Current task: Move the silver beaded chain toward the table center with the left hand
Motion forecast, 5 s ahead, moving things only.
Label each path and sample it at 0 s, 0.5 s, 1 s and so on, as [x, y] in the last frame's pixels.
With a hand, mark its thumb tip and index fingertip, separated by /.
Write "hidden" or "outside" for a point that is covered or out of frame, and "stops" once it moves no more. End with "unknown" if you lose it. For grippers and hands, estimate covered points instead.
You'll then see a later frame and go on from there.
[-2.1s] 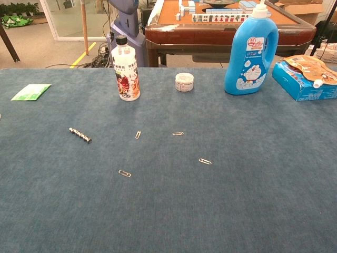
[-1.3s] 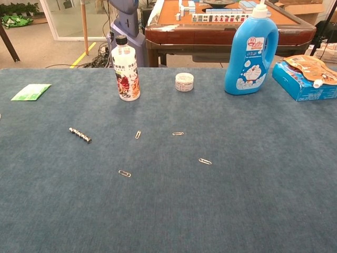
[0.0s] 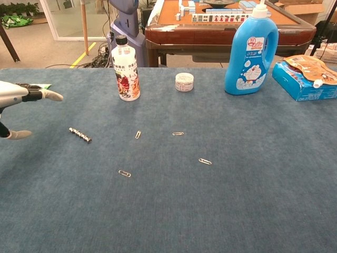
white five-fingered robot hand: [31, 133]/[62, 99] [45, 127]/[71, 105] [51, 128]/[68, 116] [54, 128]/[64, 122] [58, 129]/[66, 122] [63, 129]/[71, 123] [69, 131]/[77, 125] [69, 131]/[77, 126] [69, 133]/[75, 128] [68, 134]/[72, 129] [66, 133]/[68, 130]

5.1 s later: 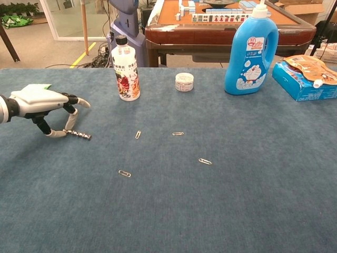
silver beaded chain: [77, 134] [73, 130] [69, 126] [65, 123] [63, 121] [69, 114] [84, 114] [103, 117] [120, 121] [132, 124] [137, 125]
white five-fingered robot hand: [66, 133]/[67, 130] [61, 128]/[62, 124] [56, 123]/[58, 120] [53, 119]/[54, 115] [54, 116]/[54, 113] [60, 109]/[61, 106] [77, 109]/[77, 105] [97, 112]/[98, 108] [115, 115]/[116, 112] [127, 118]/[128, 115] [134, 120]/[135, 117]

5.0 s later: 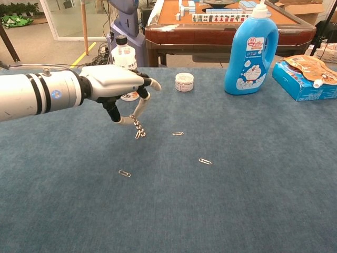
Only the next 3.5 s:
silver beaded chain: [137, 125] [136, 124] [133, 124] [131, 123] [127, 115] [124, 123] stops
metal paper clip: [138, 134] [138, 134] [138, 134] [137, 131] [133, 125] [124, 136] stops
white five-fingered robot hand: [134, 120]/[135, 117] [132, 120]/[133, 116] [129, 120]/[130, 116] [126, 118]/[127, 114] [122, 107]/[126, 102] [113, 100]/[134, 83] [48, 79]/[74, 43] outside

